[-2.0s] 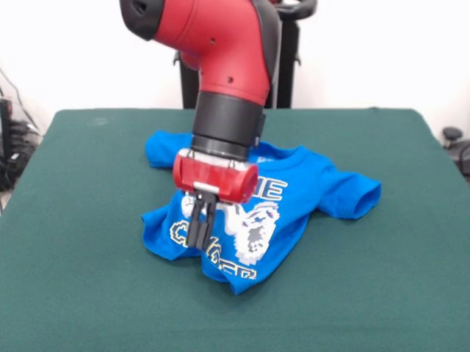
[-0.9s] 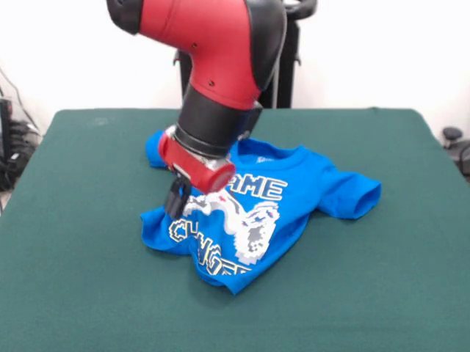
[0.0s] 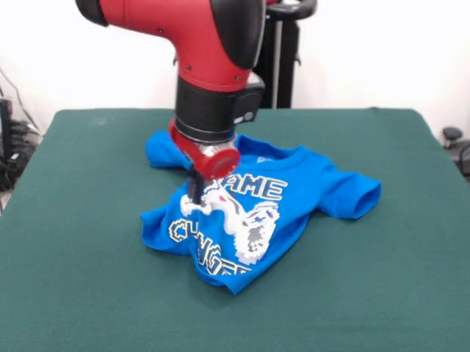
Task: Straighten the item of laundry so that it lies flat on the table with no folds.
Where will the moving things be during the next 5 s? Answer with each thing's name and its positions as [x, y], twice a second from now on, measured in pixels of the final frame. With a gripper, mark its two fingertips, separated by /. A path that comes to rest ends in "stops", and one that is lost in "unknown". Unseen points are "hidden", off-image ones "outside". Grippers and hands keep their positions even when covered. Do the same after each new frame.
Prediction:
blue printed T-shirt: [251, 202] [258, 195] [258, 194] [253, 199] [253, 199] [253, 199] [254, 199] [272, 186] [280, 179] stops
gripper: [184, 201]/[184, 201] [240, 195]/[240, 195] [284, 185]/[284, 185] [292, 178]/[292, 178] [256, 170]/[256, 170] [241, 182]/[241, 182] [245, 182]/[245, 182] [285, 156]/[285, 156] [334, 100]/[334, 100] [330, 113]/[330, 113] [295, 141]/[295, 141]

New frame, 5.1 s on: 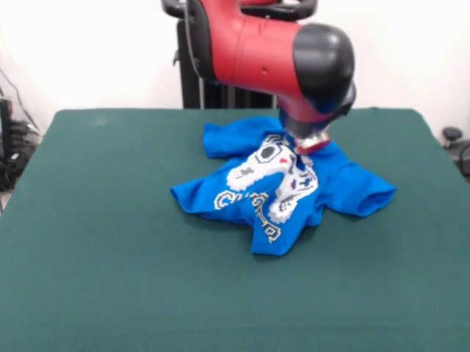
gripper: [295, 141]/[295, 141] [315, 134]/[315, 134] [323, 148]/[323, 148] [319, 188]/[319, 188] [328, 196]/[328, 196] [366, 202]/[366, 202] [396, 200]/[396, 200] [385, 201]/[385, 201] [381, 200]/[381, 200] [351, 200]/[351, 200] [344, 208]/[335, 188]

